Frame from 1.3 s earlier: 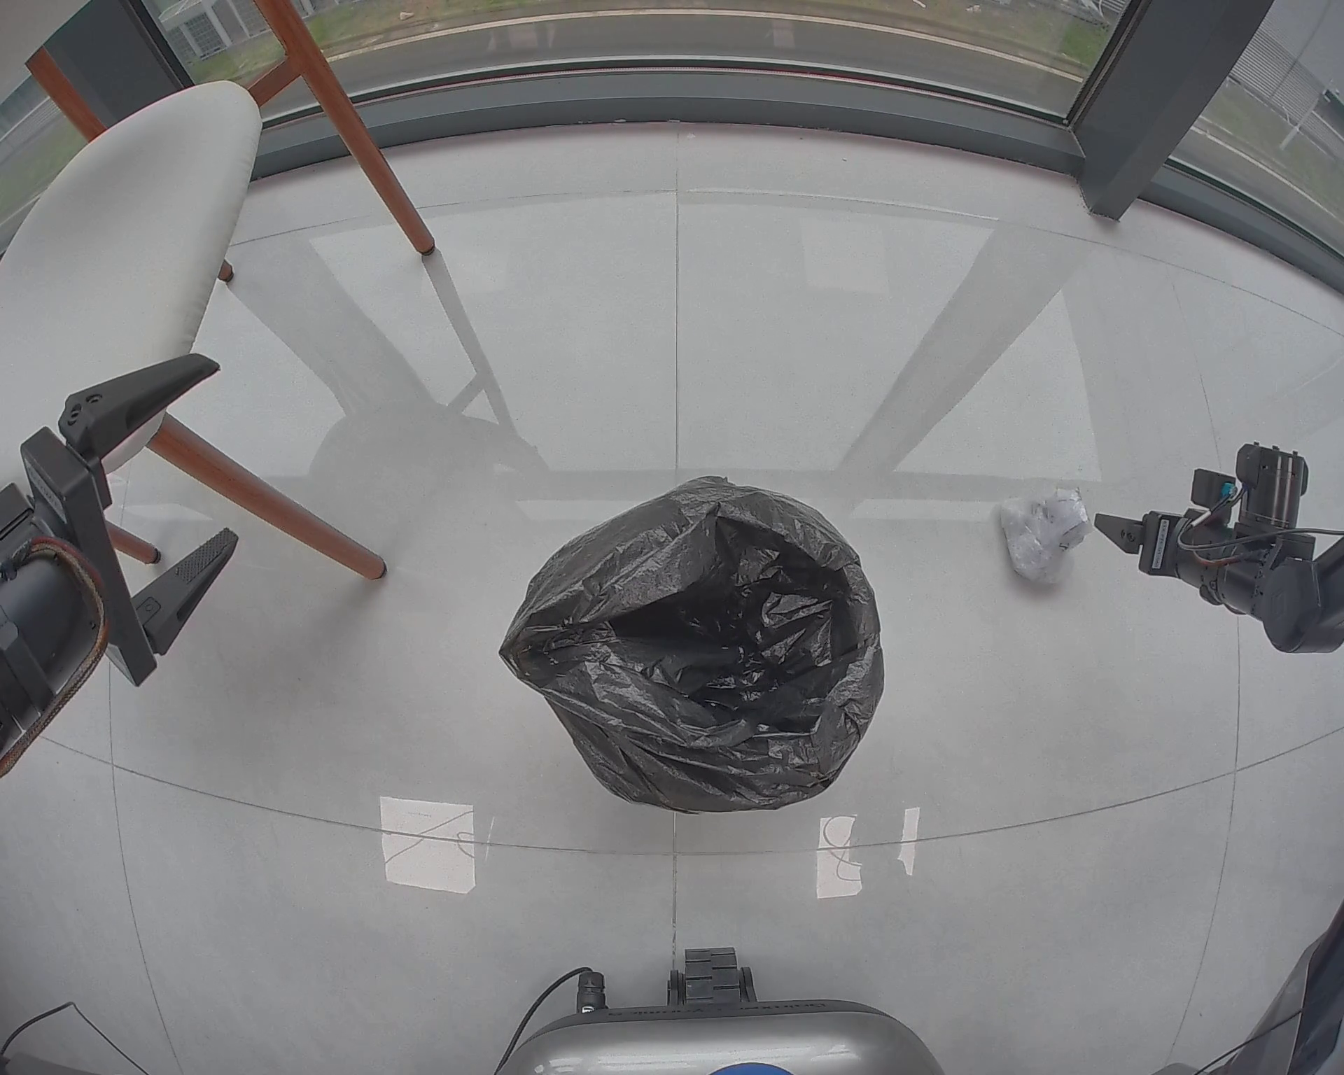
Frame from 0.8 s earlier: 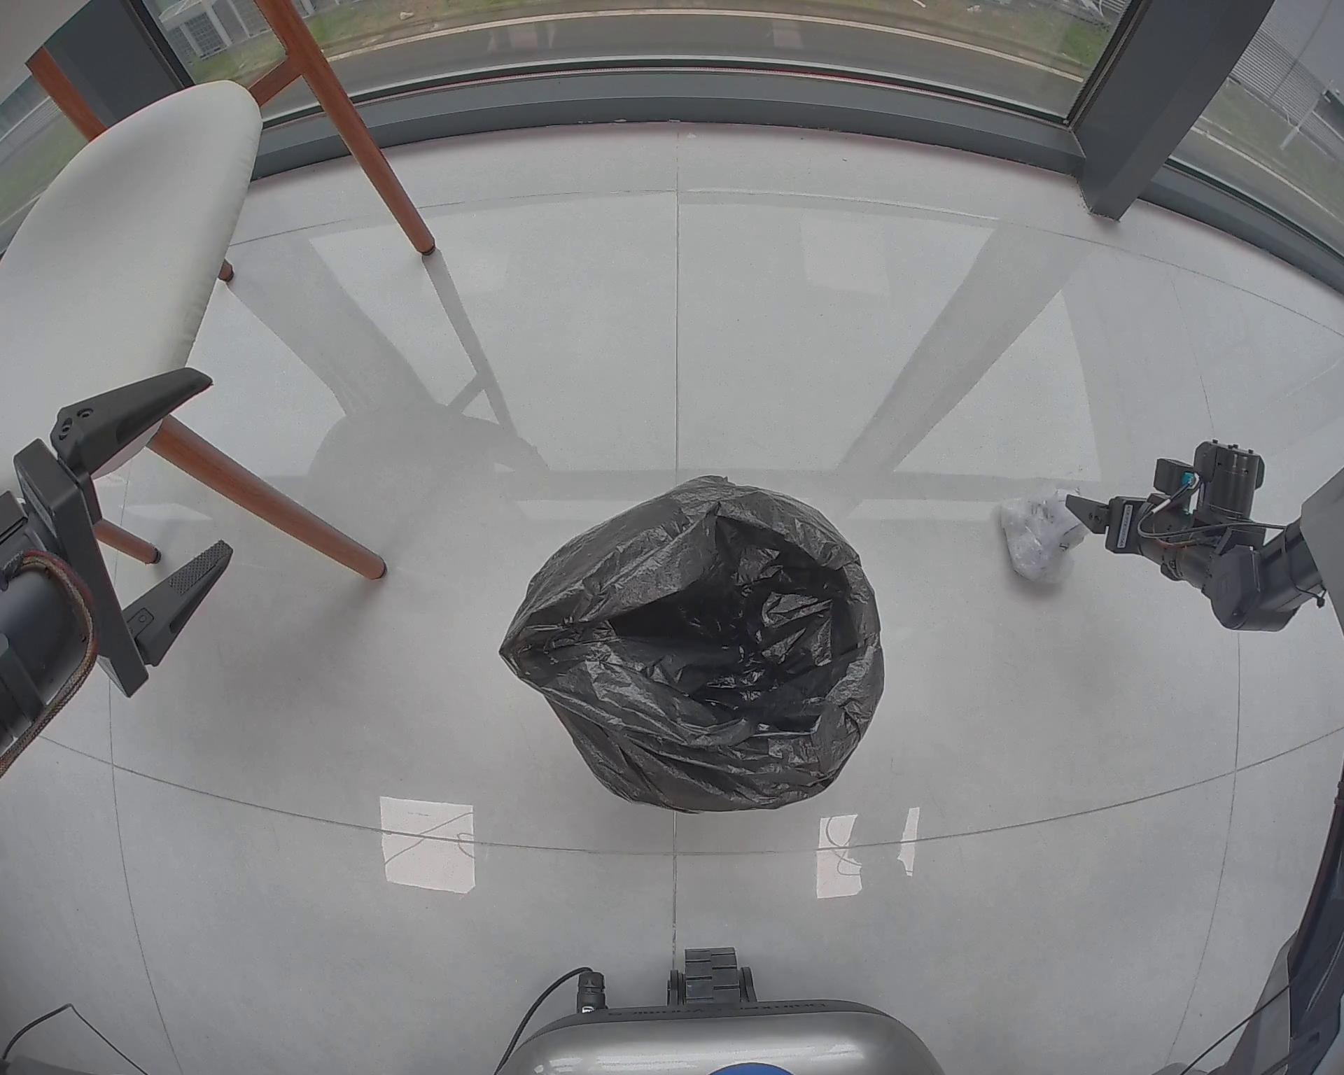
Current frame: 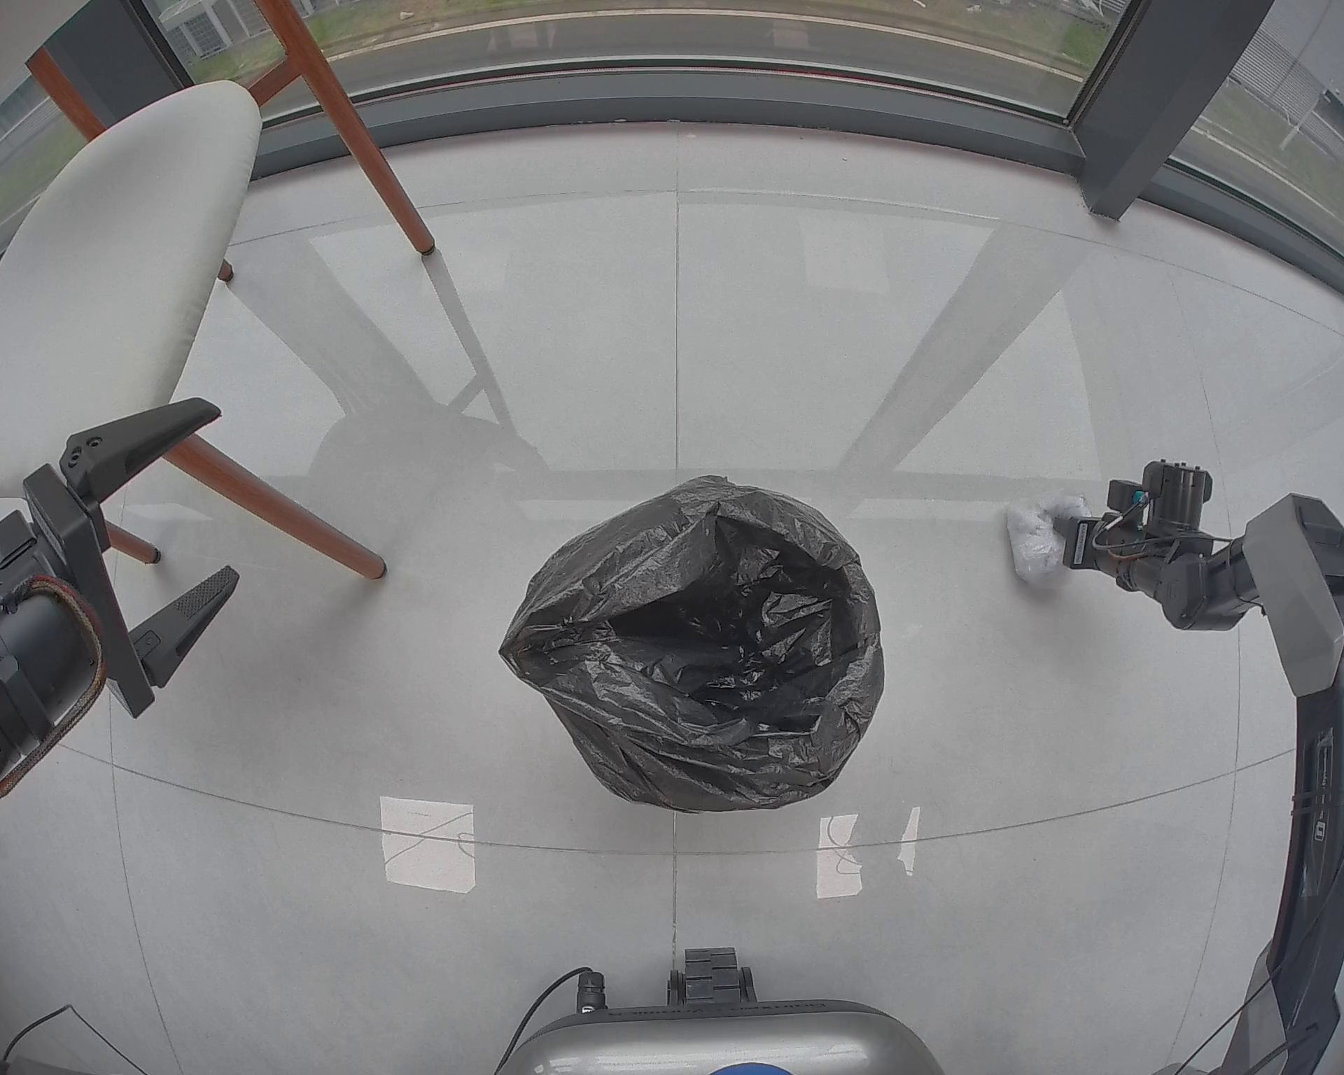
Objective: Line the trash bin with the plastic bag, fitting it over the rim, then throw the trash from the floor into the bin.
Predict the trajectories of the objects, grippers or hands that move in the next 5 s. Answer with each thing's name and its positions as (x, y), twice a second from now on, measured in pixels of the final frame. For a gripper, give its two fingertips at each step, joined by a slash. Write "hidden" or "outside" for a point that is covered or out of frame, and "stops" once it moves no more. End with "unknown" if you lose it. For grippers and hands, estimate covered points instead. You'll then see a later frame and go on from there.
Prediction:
crumpled white paper: (1046, 540) (936, 584) (827, 629) (761, 625) (746, 611) stops
robot's left gripper: (227, 570)/(206, 410) (230, 618)/(224, 475) (226, 652)/(232, 526) (224, 644)/(244, 531) (196, 631)/(218, 521) (95, 769)/(136, 727) (93, 913)/(188, 982) (33, 894)/(119, 926) (78, 894)/(183, 971) (40, 887)/(134, 928) (70, 900)/(170, 956)
robot's right gripper: (1064, 517)/(1069, 517) (1038, 429)/(1044, 431) (872, 560)/(881, 559) (745, 577)/(844, 564) (998, 431)/(1090, 455) (1301, 660)/outside (1247, 900)/(1318, 845) (1269, 893)/(1340, 850) stops

